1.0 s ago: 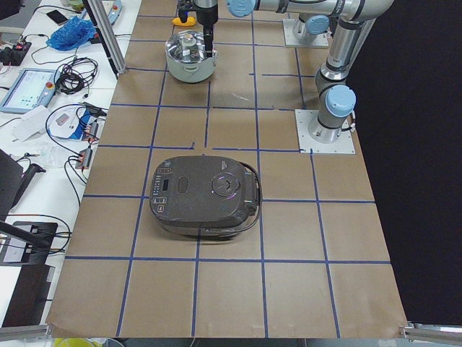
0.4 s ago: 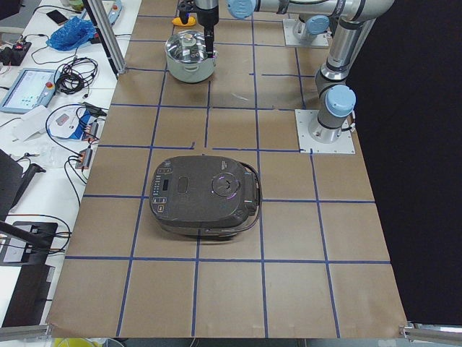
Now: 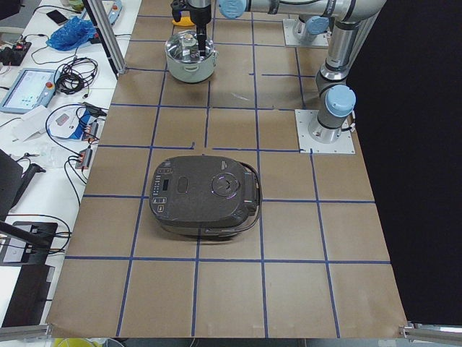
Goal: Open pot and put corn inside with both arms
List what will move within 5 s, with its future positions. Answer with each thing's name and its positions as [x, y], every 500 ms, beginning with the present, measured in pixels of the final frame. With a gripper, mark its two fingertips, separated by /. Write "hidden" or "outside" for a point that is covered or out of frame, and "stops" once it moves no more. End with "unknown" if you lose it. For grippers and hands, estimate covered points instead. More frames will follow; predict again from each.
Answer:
glass pot lid: [189, 46] [189, 46] [189, 46] [189, 46] [188, 44] [173, 56] [170, 76] [171, 98] [172, 121] stops
yellow corn cob: [184, 22] [184, 22] [184, 22] [184, 22] [184, 22] hidden hidden hidden [184, 22] [185, 31] [187, 43]
right gripper: [202, 56]/[202, 51] [193, 47]/[193, 42] [188, 41]/[188, 36] [191, 42]/[191, 38] [191, 40]/[191, 36] [176, 52]/[176, 48] [172, 73]/[172, 68] [171, 96]/[171, 91] [171, 119]/[171, 114] [182, 101]/[182, 95] [195, 76]/[195, 70]
left gripper: outside outside outside outside outside outside outside outside [186, 25]/[186, 20] [188, 35]/[188, 30] [191, 47]/[191, 42]

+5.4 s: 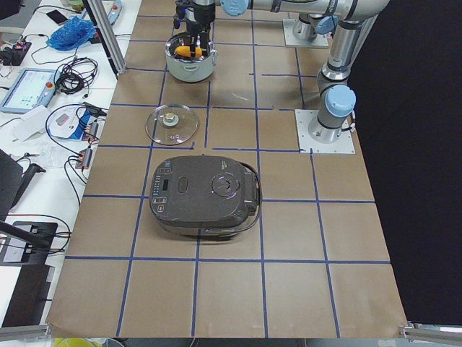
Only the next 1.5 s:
left gripper: [193, 56]/[193, 51] [193, 60]/[193, 55] [194, 47]/[194, 43] [194, 40]/[194, 35]

